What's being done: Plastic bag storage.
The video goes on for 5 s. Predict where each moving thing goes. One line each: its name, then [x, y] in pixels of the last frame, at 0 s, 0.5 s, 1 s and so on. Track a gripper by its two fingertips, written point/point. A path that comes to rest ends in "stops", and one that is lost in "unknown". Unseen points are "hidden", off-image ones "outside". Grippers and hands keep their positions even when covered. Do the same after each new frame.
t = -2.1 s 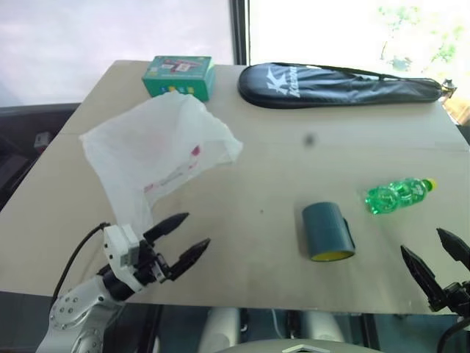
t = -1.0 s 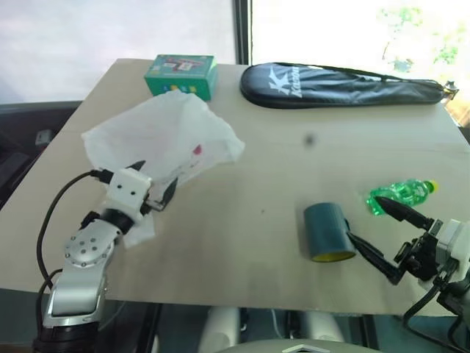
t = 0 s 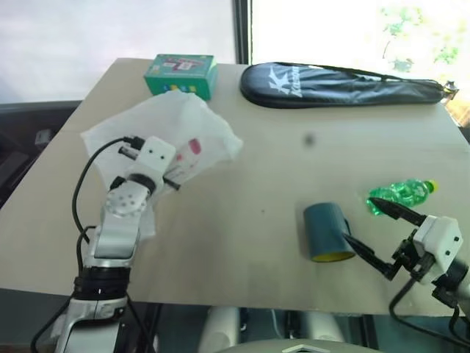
white plastic bag: [157, 150] [163, 147] [166, 147] [169, 147] [177, 150] [188, 156] [194, 157] [197, 156] [197, 157] [189, 161] [192, 165]
dark teal mug: [328, 232] [324, 240] [327, 237] [317, 221] [267, 179] [205, 153] [203, 159] [208, 160] [209, 159] [201, 162] [204, 165]
green soda bottle: [398, 195] [398, 195] [398, 195] [398, 195] [395, 193] [389, 190] [390, 191] [395, 192] [395, 188] [384, 180] [381, 184]
left gripper: [151, 151]/[174, 163] [167, 125]/[175, 127] [176, 122]/[182, 124] [184, 120]/[189, 122] [195, 111]/[199, 113] [210, 107]/[214, 109] [212, 114]/[216, 116] [218, 119]/[222, 122] [222, 121]/[227, 123] [222, 124]/[226, 126] [218, 127]/[223, 130]
right gripper: [342, 234]/[369, 198] [321, 265]/[347, 226] [325, 260]/[349, 224] [322, 234]/[341, 208] [283, 173]/[285, 164] [213, 148]/[216, 140] [222, 151]/[232, 139] [314, 154]/[341, 129] [382, 183]/[394, 161] [376, 186]/[380, 164] [375, 192]/[371, 170]

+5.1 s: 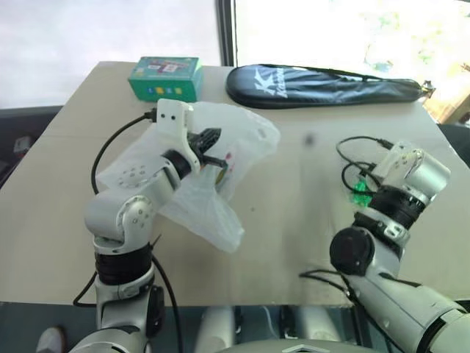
white plastic bag: [192, 166] [194, 165] [196, 163] [197, 163] [195, 162] [192, 157] [196, 157] [199, 160] [197, 162] stops
dark teal mug: [205, 166] hidden hidden hidden [195, 153] [198, 155] hidden hidden hidden hidden hidden
green soda bottle: [380, 185] [298, 177] [247, 175] [284, 186] [307, 191] [306, 193] [275, 190] [242, 172] [225, 152] [228, 148] [228, 146]
left gripper: [217, 128]/[222, 130] [229, 122]/[233, 124] [225, 126]/[232, 131] [217, 143]/[235, 155] [234, 152]/[248, 163] [232, 135]/[237, 140] [225, 112]/[230, 115] [230, 107]/[234, 110] [233, 109]/[237, 112] [230, 109]/[234, 111] [224, 110]/[228, 113]
right gripper: [375, 193]/[369, 171] [290, 186]/[291, 173] [233, 183]/[246, 171] [268, 193]/[282, 181] [289, 198]/[304, 186] [288, 200]/[302, 188] [258, 200]/[273, 185] [229, 175]/[241, 160] [219, 147]/[229, 130] [235, 153]/[255, 124] [232, 126]/[247, 114]

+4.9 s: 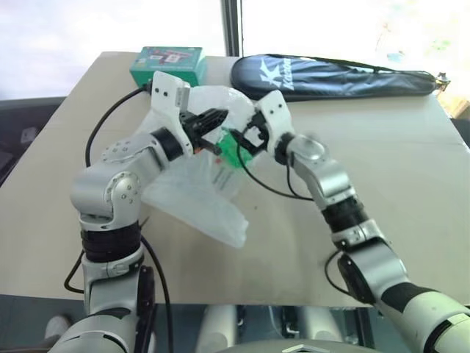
white plastic bag: [194, 163] [203, 160] [216, 155] [221, 149] [219, 146] [219, 114] [231, 54] [270, 58] [304, 101] [303, 109] [305, 107]
dark teal mug: hidden hidden [192, 149] [194, 151] [193, 154] [204, 135] [226, 94] hidden [277, 98] [283, 101] [281, 103]
green soda bottle: [228, 147] [227, 146] [225, 146] [225, 146] [224, 149] [228, 140] [242, 114] [260, 105] [288, 127] [291, 132] [289, 132]
left gripper: [225, 110]/[228, 112] [233, 155]/[236, 164] [244, 211]/[247, 229] [275, 221]/[280, 234] [287, 185]/[290, 188] [221, 111]/[224, 112] [122, 0]/[126, 0] outside [200, 103]/[208, 107] [201, 144]/[222, 155] [181, 163]/[208, 181]
right gripper: [229, 130]/[248, 113] [258, 122]/[268, 114] [290, 118]/[295, 113] [298, 118]/[301, 115] [295, 121]/[299, 118] [300, 80]/[304, 78] [307, 0]/[311, 0] outside [362, 112]/[370, 106] [330, 182]/[362, 164] [380, 217]/[419, 195]

